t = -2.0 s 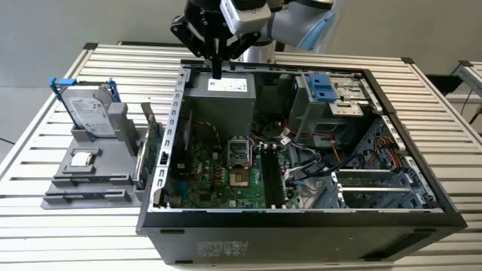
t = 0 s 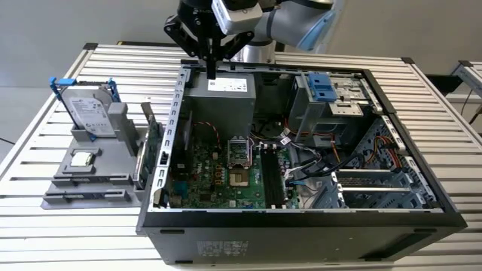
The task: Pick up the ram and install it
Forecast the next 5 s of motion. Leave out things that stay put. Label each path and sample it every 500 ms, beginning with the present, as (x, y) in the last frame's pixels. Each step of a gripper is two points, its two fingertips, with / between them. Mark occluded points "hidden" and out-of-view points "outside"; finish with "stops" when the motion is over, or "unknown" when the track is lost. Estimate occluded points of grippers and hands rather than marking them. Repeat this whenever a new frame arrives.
gripper: (213, 76)/(213, 76) (210, 76)/(210, 76) (207, 76)/(207, 76) (204, 76)/(204, 76) (200, 76)/(200, 76) (198, 76)/(198, 76) (195, 76)/(195, 76) (193, 76)/(193, 76) (190, 76)/(190, 76) (186, 76)/(186, 76) (183, 76)/(183, 76)

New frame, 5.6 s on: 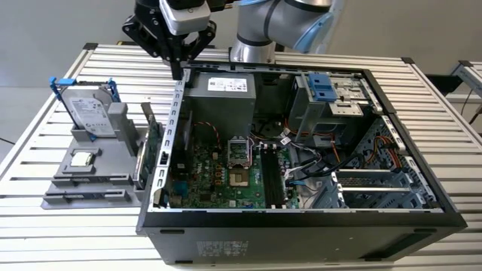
gripper: (180, 76)/(180, 76) (178, 76)/(178, 76) (175, 76)/(175, 76) (173, 76)/(173, 76) (170, 76)/(170, 76) (168, 76)/(168, 76) (164, 76)/(164, 76) (162, 76)/(162, 76) (159, 76)/(159, 76) (156, 76)/(156, 76) (155, 76)/(155, 76)

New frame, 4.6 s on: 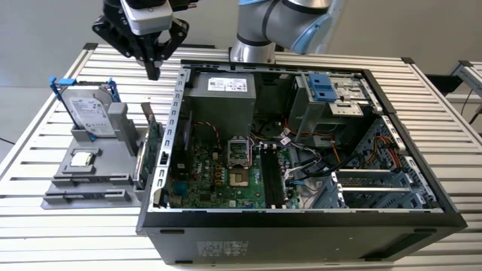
gripper: (156, 76)/(156, 76) (154, 76)/(154, 76) (152, 76)/(152, 76) (148, 77)/(148, 77) (144, 77)/(144, 77) (140, 77)/(140, 77) (136, 77)/(136, 77) (133, 77)/(133, 77) (129, 77)/(129, 77) (125, 77)/(125, 77) (120, 78)/(120, 78)

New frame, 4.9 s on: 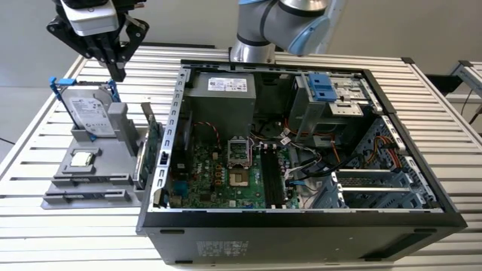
gripper: (121, 78)/(121, 78) (116, 78)/(116, 78) (111, 78)/(111, 78) (107, 78)/(107, 78) (101, 78)/(101, 78) (96, 77)/(96, 77) (90, 77)/(90, 77) (84, 78)/(84, 78) (79, 77)/(79, 77) (76, 77)/(76, 77) (72, 77)/(72, 77)

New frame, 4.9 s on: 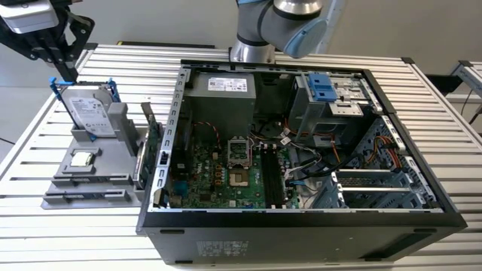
gripper: (73, 77)/(73, 77) (69, 77)/(69, 77) (65, 77)/(65, 77) (64, 77)/(64, 77) (63, 77)/(63, 77) (63, 78)/(63, 78) (63, 79)/(63, 79) (63, 80)/(63, 80) (63, 81)/(63, 81) (62, 82)/(62, 82) (61, 84)/(61, 84)

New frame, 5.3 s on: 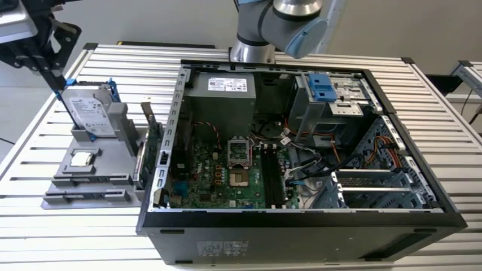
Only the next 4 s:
gripper: (60, 86)/(60, 86) (60, 87)/(60, 87) (58, 89)/(58, 89) (57, 91)/(57, 91) (55, 93)/(55, 93) (54, 96)/(54, 96) (52, 99)/(52, 99) (50, 101)/(50, 101) (49, 104)/(49, 104)

